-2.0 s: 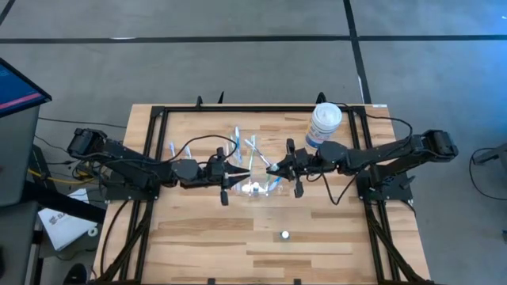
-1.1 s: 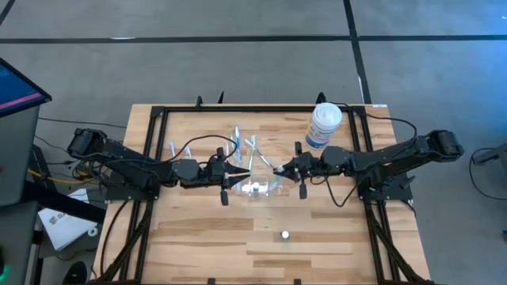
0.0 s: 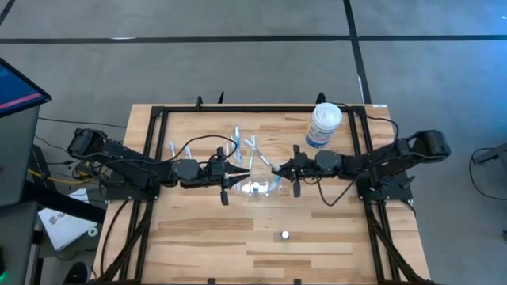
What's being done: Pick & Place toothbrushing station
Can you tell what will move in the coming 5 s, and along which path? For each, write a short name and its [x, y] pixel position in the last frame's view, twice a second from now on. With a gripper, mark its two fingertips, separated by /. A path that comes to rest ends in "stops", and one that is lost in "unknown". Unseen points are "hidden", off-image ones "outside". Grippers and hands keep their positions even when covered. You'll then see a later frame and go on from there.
robot's right gripper: [271, 170]/[271, 170] [268, 172]/[268, 172] [268, 172]/[269, 172] [269, 174]/[269, 174] [269, 176]/[269, 175] [269, 178]/[269, 176] [269, 180]/[269, 177] [270, 182]/[270, 175] [271, 185]/[270, 175] stops

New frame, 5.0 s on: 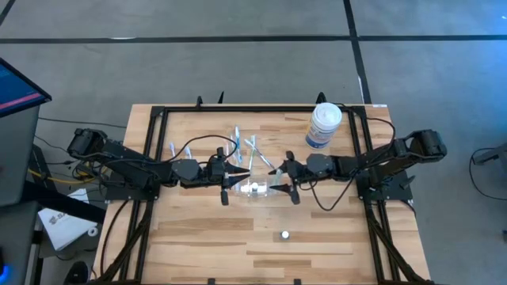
robot's left gripper: [249, 171]/[250, 174] [249, 171]/[250, 174] [249, 171]/[250, 174] [249, 171]/[250, 175] [249, 171]/[250, 175] [249, 171]/[250, 175] [249, 171]/[250, 175] [240, 167]/[241, 170] [220, 169]/[221, 171] [207, 177]/[209, 179] [198, 179]/[200, 180]
robot's right gripper: [269, 187]/[268, 175] [267, 187]/[266, 174] [265, 190]/[264, 177] [266, 193]/[263, 180] [264, 189]/[262, 177] [265, 189]/[262, 178] [264, 186]/[261, 175] [266, 189]/[262, 179] [266, 190]/[262, 180] [267, 194]/[263, 184] [267, 206]/[262, 196]

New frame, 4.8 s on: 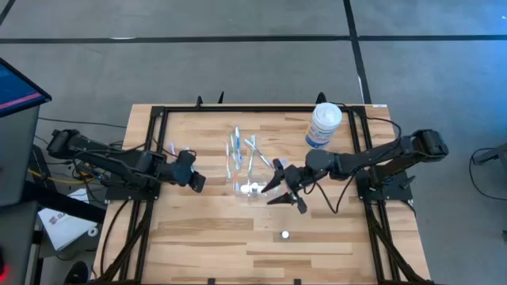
blue and white toothbrush: [191, 166] [191, 166] [191, 166] [191, 166] [191, 166] [191, 166] [194, 166] [200, 164] [208, 161] [215, 158] [227, 160]
robot's left gripper: [202, 178]/[204, 179] [194, 179]/[197, 179] [190, 177]/[192, 178] [188, 178]/[194, 180] [189, 177]/[196, 178] [190, 179]/[197, 181] [193, 178]/[194, 178] [195, 175]/[195, 175] [204, 169]/[204, 170] [211, 170]/[211, 170] [223, 171]/[223, 172]

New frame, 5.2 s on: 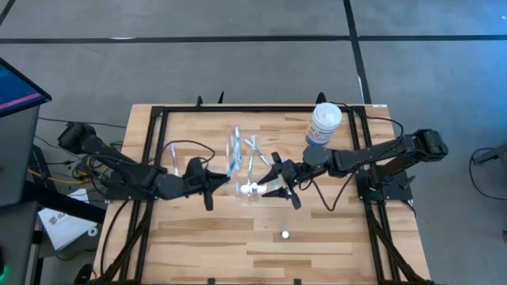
blue and white toothbrush: [232, 161] [242, 169] [246, 169] [250, 169] [252, 170] [252, 170] [253, 170] [253, 169] [253, 170] [257, 175] [265, 177]
robot's left gripper: [229, 176]/[230, 176] [239, 182]/[239, 182] [246, 183]/[247, 184] [250, 184]/[250, 185] [250, 183]/[250, 183] [250, 183]/[250, 183] [250, 183]/[250, 184] [249, 182]/[250, 184] stops
robot's right gripper: [262, 195]/[258, 185] [260, 188]/[256, 177] [259, 182]/[255, 171] [259, 178]/[255, 166] [257, 172]/[255, 161] [245, 172]/[244, 164] [246, 174]/[244, 166] [245, 171]/[245, 169] [246, 174]/[246, 174] [252, 178]/[252, 177] [263, 180]/[263, 179]

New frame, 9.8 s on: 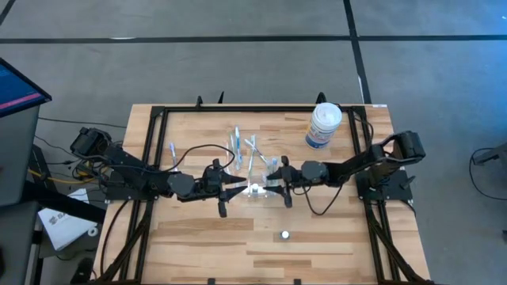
robot's left gripper: [246, 179]/[248, 186] [246, 179]/[248, 186] [245, 177]/[247, 183] [233, 177]/[235, 181] [217, 173]/[219, 176] [195, 163]/[199, 165] [182, 160]/[187, 160] [175, 154]/[179, 154] [168, 157]/[176, 157] [170, 161]/[179, 160] [172, 161]/[179, 160]
robot's right gripper: [263, 188]/[263, 180] [266, 182]/[266, 173] [271, 178]/[270, 169] [276, 176]/[276, 166] stops

